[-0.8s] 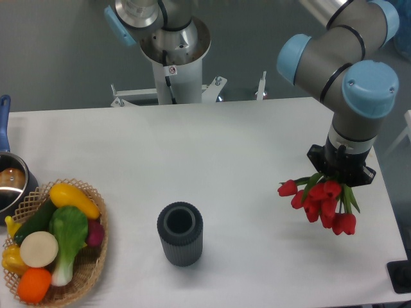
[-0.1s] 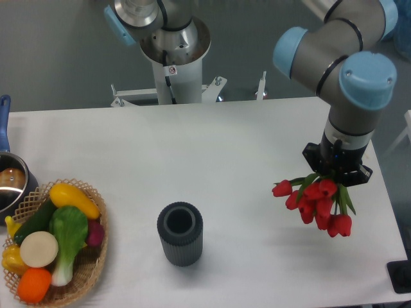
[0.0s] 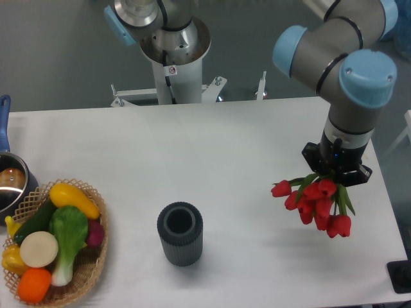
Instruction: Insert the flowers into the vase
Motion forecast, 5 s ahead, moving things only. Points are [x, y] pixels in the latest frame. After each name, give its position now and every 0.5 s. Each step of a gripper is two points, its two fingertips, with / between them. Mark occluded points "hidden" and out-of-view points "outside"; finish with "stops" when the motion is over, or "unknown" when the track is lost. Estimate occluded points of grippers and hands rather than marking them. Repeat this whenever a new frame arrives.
red tulip bouquet: [319, 201] [290, 209] [261, 218] [248, 207] [239, 192] [230, 181] [220, 189] [210, 196] [200, 207] [192, 216] [185, 220]
gripper: [328, 184]/[328, 184] [314, 189]/[314, 189] [265, 208]/[265, 208] [254, 207]/[253, 207] [247, 193]/[244, 191] [231, 181]/[228, 177] [223, 188]/[219, 184] [213, 199]/[210, 195] [207, 208]/[203, 204] [196, 220]/[193, 216] [191, 225]/[188, 222]

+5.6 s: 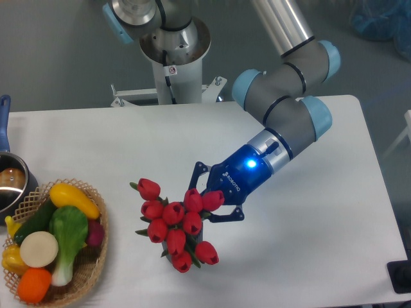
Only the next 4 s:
red tulip bouquet: [177, 224] [173, 223] [167, 212] [176, 207] [178, 213] stops
gripper: [183, 224]/[180, 220] [182, 225]/[175, 215] [199, 232]/[170, 195] [212, 228]/[182, 193] [224, 228]/[193, 196] [224, 228]/[193, 198] [247, 219]/[212, 191] [295, 197]/[259, 178] [342, 178]/[305, 163]

